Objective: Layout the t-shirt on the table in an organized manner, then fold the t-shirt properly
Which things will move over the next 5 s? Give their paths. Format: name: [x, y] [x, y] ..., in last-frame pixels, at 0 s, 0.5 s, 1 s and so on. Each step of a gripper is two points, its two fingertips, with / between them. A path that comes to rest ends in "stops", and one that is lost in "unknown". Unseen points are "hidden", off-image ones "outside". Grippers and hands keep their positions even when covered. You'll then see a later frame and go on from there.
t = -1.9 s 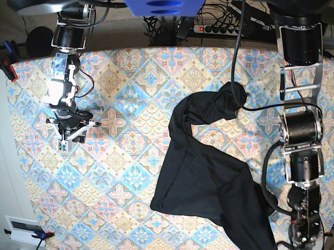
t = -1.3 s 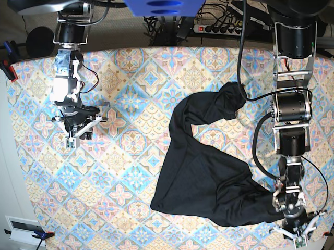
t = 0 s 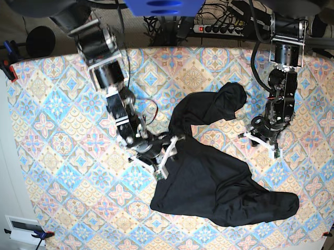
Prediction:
black long-sleeved t-shirt: [215, 171] [215, 171] [215, 171] [212, 170] [208, 169] stops
robot's left gripper: [258, 143]/[250, 145] [255, 144]/[248, 147] [255, 144]/[248, 148] [249, 144]/[242, 147] [249, 140]/[242, 143] [249, 140]/[242, 143] [249, 141]/[242, 145] [249, 140]/[243, 144] [247, 140]/[240, 143] stops
robot's right gripper: [171, 156]/[160, 160] [172, 166]/[161, 169] [172, 152]/[161, 156] [180, 146]/[174, 150] [185, 153]/[185, 153] [120, 137]/[120, 137] [87, 134]/[85, 134] [129, 149]/[125, 149] [130, 149]/[120, 148] [145, 147]/[131, 147] [162, 144]/[148, 145]

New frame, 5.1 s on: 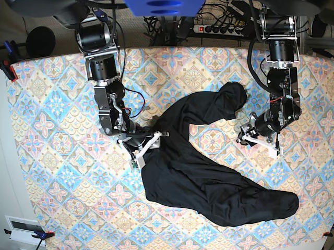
black long-sleeved t-shirt: [206, 168] [205, 170] [178, 160] [142, 148] [136, 147] [135, 147] [134, 147] [135, 147] [136, 147] [139, 147] [142, 146]
robot's left gripper: [247, 140]/[240, 143] [247, 140]/[240, 143] [247, 141]/[240, 144] [256, 154]/[244, 160] [259, 157]/[245, 158] [238, 163]/[227, 161] [235, 176]/[233, 176] [249, 179]/[235, 179] [239, 166]/[222, 162] [234, 166]/[233, 166] [282, 212]/[281, 213]
robot's right gripper: [162, 145]/[151, 147] [144, 156]/[144, 156] [94, 139]/[94, 139] [42, 136]/[42, 136] [34, 137]/[34, 137] [35, 137]/[35, 137] [35, 137]/[35, 137] [36, 136]/[36, 136] [38, 135]/[38, 135] [39, 135]/[39, 135] [42, 139]/[42, 139]

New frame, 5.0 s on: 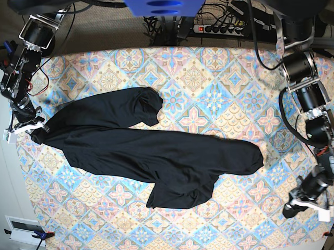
black long-sleeved t-shirt: [142, 146] [142, 146] [142, 146] [138, 146] [135, 146] [134, 146] [141, 149] [152, 158] [140, 154] stops
robot's left gripper: [282, 212]/[281, 213] [288, 208]/[286, 209] [269, 161]/[255, 161] [251, 159]/[238, 156] [213, 163]/[213, 163] [201, 166]/[200, 166] [251, 200]/[250, 200] outside [242, 243]/[238, 243] [237, 192]/[224, 193] [227, 155]/[217, 160]

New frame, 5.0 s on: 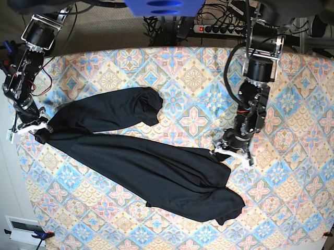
black long-sleeved t-shirt: [142, 155] [142, 155] [144, 155] [150, 153] [157, 148] [159, 147] [159, 147] [160, 145] [162, 143] stops
robot's left gripper: [227, 155]/[217, 160] [208, 161]/[199, 166] [209, 176]/[209, 176] [235, 133]/[234, 133] [240, 116]/[228, 116] [237, 122]/[225, 124] [225, 111]/[224, 111] [237, 96]/[236, 96] [276, 113]/[274, 114] [253, 105]/[241, 108] [238, 106]/[226, 109]
robot's right gripper: [47, 139]/[46, 139] [47, 139]/[47, 139] [47, 139]/[47, 139] [47, 139]/[47, 139] [47, 139]/[47, 138] [47, 138]/[47, 138] [47, 139]/[47, 138] [48, 136]/[48, 136] [56, 124]/[56, 124] stops

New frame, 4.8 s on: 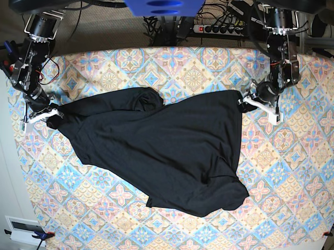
black long-sleeved t-shirt: [163, 143] [163, 143] [162, 144] [185, 144] [194, 143] [196, 142] [196, 142] [196, 142] [196, 142] [191, 142] [188, 143]
robot's left gripper: [251, 103]/[239, 107] [224, 108]/[212, 111] [224, 114]/[223, 115] [284, 131]/[283, 131] [309, 124]/[309, 124] [313, 112]/[309, 115] [310, 108]/[305, 113] [303, 107]/[298, 112] [297, 108]/[291, 112] [290, 109]/[285, 113] [274, 118]/[267, 121]
robot's right gripper: [59, 124]/[58, 124] [58, 127]/[58, 127] [58, 127]/[58, 127] [76, 128]/[76, 128] [107, 123]/[107, 123] [106, 138]/[102, 137] [104, 133]/[96, 132] [116, 131]/[107, 130] [109, 131]/[109, 131] [81, 144]/[80, 144] [71, 146]/[70, 146]

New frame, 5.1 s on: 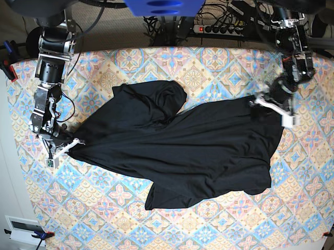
black long-sleeved t-shirt: [187, 143] [188, 143] [188, 143] [189, 140] [194, 134] [198, 138] stops
robot's left gripper: [262, 118]/[255, 120] [195, 99]/[187, 98] [173, 104]/[165, 105] [190, 91]/[189, 90] [249, 87]/[248, 87] [270, 76]/[269, 76] [274, 76]/[271, 76] [277, 75]/[269, 76] [282, 62]/[274, 65] [271, 69]/[261, 72] [256, 79]/[242, 77]
robot's right gripper: [71, 147]/[70, 147] [71, 147]/[70, 147] [71, 147]/[70, 147] [71, 147]/[70, 147] [71, 147]/[70, 147] [71, 147]/[70, 146] [75, 133]/[71, 132] [75, 133]/[68, 133] [87, 115]/[79, 117] [103, 109]/[95, 111] [103, 109]/[95, 111]

